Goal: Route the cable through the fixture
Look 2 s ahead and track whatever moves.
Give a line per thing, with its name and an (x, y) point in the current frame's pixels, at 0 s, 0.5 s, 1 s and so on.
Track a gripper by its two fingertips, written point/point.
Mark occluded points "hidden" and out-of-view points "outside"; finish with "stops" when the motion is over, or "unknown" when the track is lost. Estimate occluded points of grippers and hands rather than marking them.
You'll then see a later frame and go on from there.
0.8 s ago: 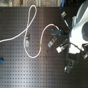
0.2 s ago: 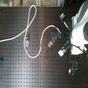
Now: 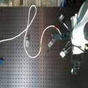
robot's right gripper: (70, 38)/(70, 37) (70, 38)/(70, 37) (74, 39)/(74, 38) (76, 37)/(76, 36) (72, 36)/(72, 35)

